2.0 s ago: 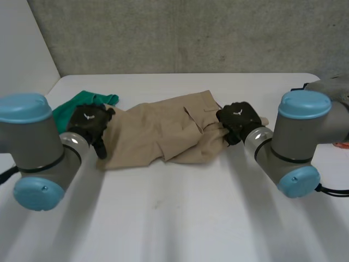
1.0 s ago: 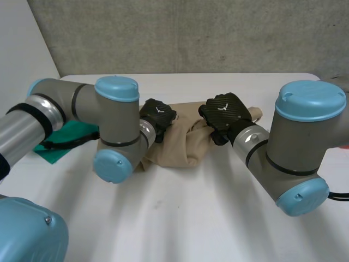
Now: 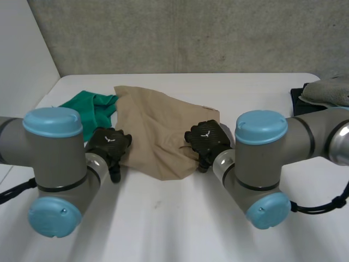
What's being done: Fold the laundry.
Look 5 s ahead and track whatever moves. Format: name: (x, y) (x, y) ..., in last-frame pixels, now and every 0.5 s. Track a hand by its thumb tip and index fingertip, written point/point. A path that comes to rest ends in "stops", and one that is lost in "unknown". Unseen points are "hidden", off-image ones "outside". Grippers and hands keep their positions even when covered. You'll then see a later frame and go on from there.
tan shorts: (162, 136) (162, 136) (161, 133) (170, 118) (175, 105) (171, 99) (174, 135) (171, 151) (174, 148) (181, 170) (177, 96)
left robot hand: (116, 181)/(130, 139) (121, 138)/(142, 93) (129, 140)/(145, 118) (111, 104)/(126, 78) (101, 84)/(115, 56) (110, 99)/(118, 72) (109, 169)/(125, 137) (111, 192)/(127, 152) (122, 224)/(141, 184) (92, 248)/(125, 216) (95, 46)/(106, 19)
right robot hand: (202, 169)/(188, 139) (233, 172)/(215, 130) (227, 163)/(218, 133) (237, 111)/(226, 82) (242, 79)/(231, 52) (234, 88)/(228, 65) (244, 158)/(230, 134) (246, 169)/(233, 146) (244, 161)/(236, 143) (249, 204)/(238, 192) (257, 84)/(245, 60)

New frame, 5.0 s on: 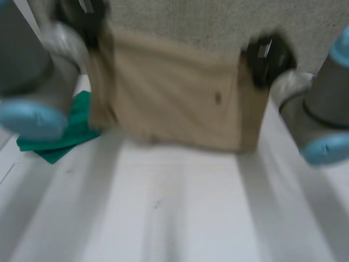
tan shorts: (177, 96) (171, 102) (165, 127) (167, 149) (173, 39) (180, 97) (184, 160) (185, 175) (184, 171) (181, 170) (178, 169)
left robot hand: (95, 46)/(106, 19) (99, 92)/(108, 65) (64, 148)/(88, 114) (61, 141)/(87, 108) outside (108, 139)/(120, 114) (98, 193)/(126, 157) (120, 177)/(148, 145) (141, 143)/(161, 122) (127, 147)/(140, 131) (113, 151)/(128, 125)
right robot hand: (257, 84)/(245, 60) (240, 102)/(229, 75) (261, 114)/(247, 88) (266, 130)/(249, 106) outside (250, 139)/(239, 117) (266, 183)/(250, 165) (271, 195)/(254, 177) (268, 188)/(252, 169) (267, 190)/(250, 170) (266, 190)/(248, 170)

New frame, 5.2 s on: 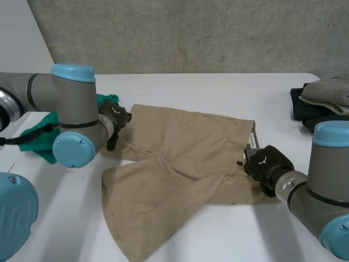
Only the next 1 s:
left robot hand: (111, 149)/(130, 117) (118, 181)/(136, 143) (133, 259)/(158, 220)
right robot hand: (265, 189)/(248, 170) (258, 173)/(245, 152) (251, 165)/(243, 150)

